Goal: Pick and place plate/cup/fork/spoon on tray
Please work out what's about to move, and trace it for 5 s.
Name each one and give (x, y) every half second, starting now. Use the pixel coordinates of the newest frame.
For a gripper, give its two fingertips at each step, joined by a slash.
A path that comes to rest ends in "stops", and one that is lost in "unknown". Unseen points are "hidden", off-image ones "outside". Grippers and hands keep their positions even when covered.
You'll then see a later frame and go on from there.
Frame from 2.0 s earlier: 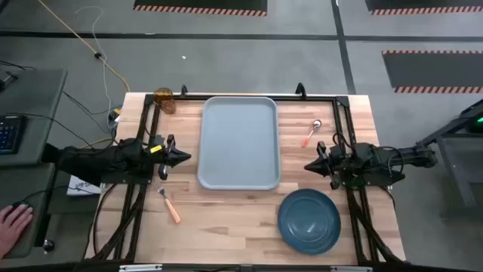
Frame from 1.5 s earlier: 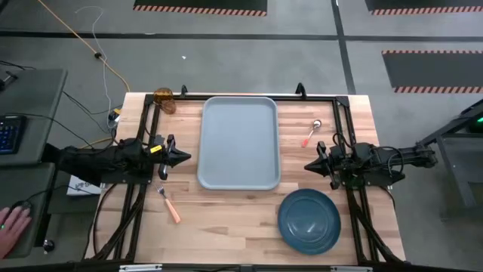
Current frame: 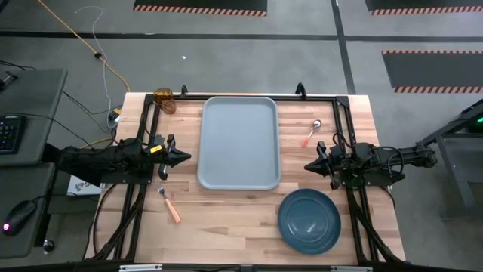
teal round plate: (309, 221) (309, 221) (309, 221) (309, 221) (309, 221) (309, 221) (309, 221) (309, 221) (308, 222) (298, 222) (268, 197)
robot's right gripper: (304, 168)/(304, 168) (304, 168)/(304, 168) (304, 168)/(304, 168) (304, 168)/(304, 168) (314, 154)/(314, 154) (302, 142)/(301, 141) (324, 200)/(329, 195) (322, 198)/(329, 193) (319, 199)/(325, 195) (326, 212)/(326, 211) (283, 179)/(283, 179)

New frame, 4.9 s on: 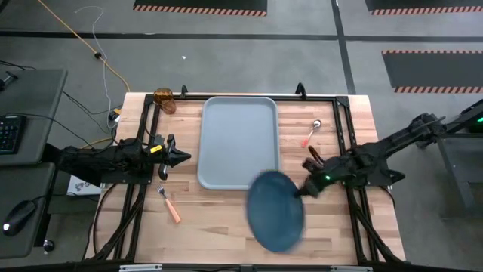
teal round plate: (275, 212) (241, 141) (241, 138) (241, 135) stops
robot's left gripper: (191, 157)/(191, 157) (191, 157)/(191, 157) (191, 157)/(191, 157) (191, 157)/(191, 157) (191, 157)/(191, 157) (191, 157)/(191, 157) (191, 157)/(191, 157) (184, 136)/(184, 136) (173, 103)/(181, 106) (167, 99)/(176, 100) (164, 98)/(175, 100)
robot's right gripper: (292, 193)/(292, 193) (269, 140)/(269, 140) (265, 132)/(265, 132) (266, 131)/(267, 131) (257, 125)/(263, 124) (262, 120)/(269, 118) (272, 148)/(274, 145) (281, 131)/(282, 129) (280, 129)/(281, 126) (278, 143)/(278, 139) (278, 141)/(279, 138)

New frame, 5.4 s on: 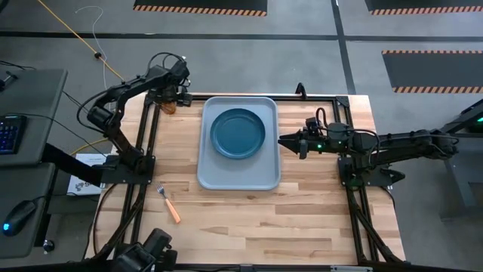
amber translucent cup: (165, 100) (165, 104) (180, 83) (198, 92) (212, 99) (213, 101) (213, 102) stops
robot's left gripper: (167, 103)/(177, 105) (173, 104)/(173, 104) (189, 87)/(189, 87) (218, 106)/(218, 106) (219, 105)/(219, 105) (223, 108)/(223, 108) (220, 105)/(220, 106) (220, 110)/(220, 110) (219, 108)/(222, 111) (215, 94)/(222, 101) (225, 86)/(229, 91)
robot's right gripper: (278, 141)/(279, 138) (278, 141)/(279, 138) (278, 139)/(280, 135) (278, 139)/(280, 136) (278, 140)/(280, 136) (278, 139)/(280, 136) (278, 140)/(280, 136) (278, 139)/(280, 135) (278, 139)/(280, 135) (278, 138)/(280, 135) (285, 115)/(291, 113)

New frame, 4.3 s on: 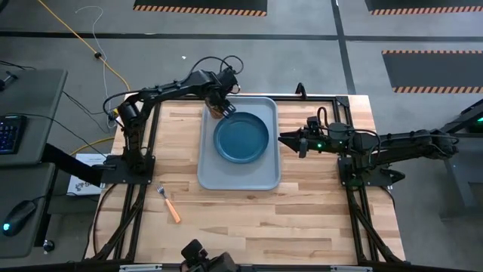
orange-handled spoon: hidden hidden (312, 133) (312, 133) (312, 133) (306, 132) (291, 128) (277, 134) (264, 155) (262, 164) (262, 169)
robot's left gripper: (217, 101)/(223, 107) (224, 83)/(231, 88) (216, 98)/(219, 103) (215, 99)/(216, 103) (215, 99)/(216, 103) (215, 99)/(216, 103) (215, 99)/(217, 104) (238, 112)/(239, 122) (248, 127)/(248, 141) (248, 149)/(245, 163) (249, 153)/(247, 165)
robot's right gripper: (278, 138)/(280, 135) (280, 125)/(282, 123) (309, 120)/(318, 120) (314, 129)/(321, 133) (311, 128)/(318, 133) (314, 131)/(314, 132) (288, 126)/(288, 126) (275, 132)/(275, 132) (256, 157)/(256, 157) (257, 167)/(257, 167) (258, 170)/(258, 170)

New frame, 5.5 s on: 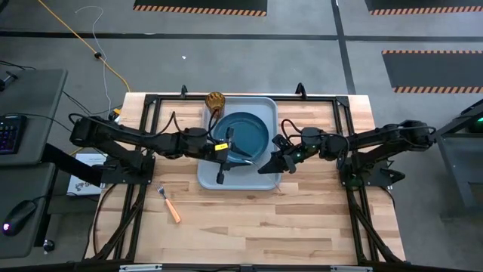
orange-handled spoon: (263, 173) (263, 173) (251, 167) (234, 155) (233, 147) (234, 142) (238, 139) (268, 143) (269, 128) (260, 126) (259, 130)
robot's left gripper: (252, 158)/(251, 164) (252, 162)/(251, 165) (245, 160)/(244, 160) (221, 140)/(221, 140) (236, 136)/(236, 136) (238, 139)/(238, 139) (238, 135)/(238, 138) (227, 116)/(228, 123) (250, 138)/(251, 143) (259, 143)/(260, 150) (258, 147)/(258, 147)
robot's right gripper: (259, 172)/(259, 172) (259, 173)/(259, 173) (259, 169)/(259, 169) (260, 162)/(261, 159) (247, 154)/(249, 148) (243, 153)/(246, 148) (248, 153)/(248, 153) (273, 155)/(273, 155) (264, 127)/(264, 127) (255, 127)/(255, 127) (255, 127)/(255, 127)

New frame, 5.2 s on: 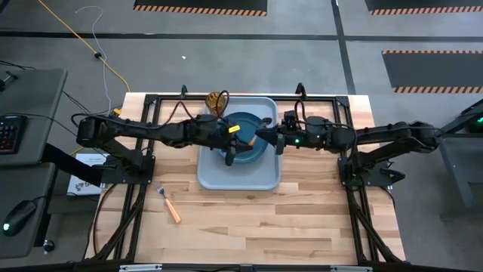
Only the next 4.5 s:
orange-handled spoon: (259, 131) (241, 142) (235, 151) (237, 156) (239, 156) (240, 155) (240, 155) (249, 157) (252, 161) (250, 166)
robot's left gripper: (253, 148)/(253, 148) (217, 156)/(217, 156) (220, 164)/(220, 164) (221, 166)/(221, 166) (224, 167)/(224, 167) (224, 168)/(224, 168) (224, 168)/(224, 168) (224, 160)/(225, 163) (218, 113)/(220, 120) (205, 100)/(206, 106)
robot's right gripper: (256, 132)/(256, 131) (264, 140)/(268, 134) (252, 147)/(257, 139) (249, 150)/(253, 143) (253, 153)/(255, 149) (251, 152)/(254, 148) (252, 151)/(253, 149) (258, 150)/(258, 150) (279, 158)/(279, 158) (265, 169)/(265, 169)

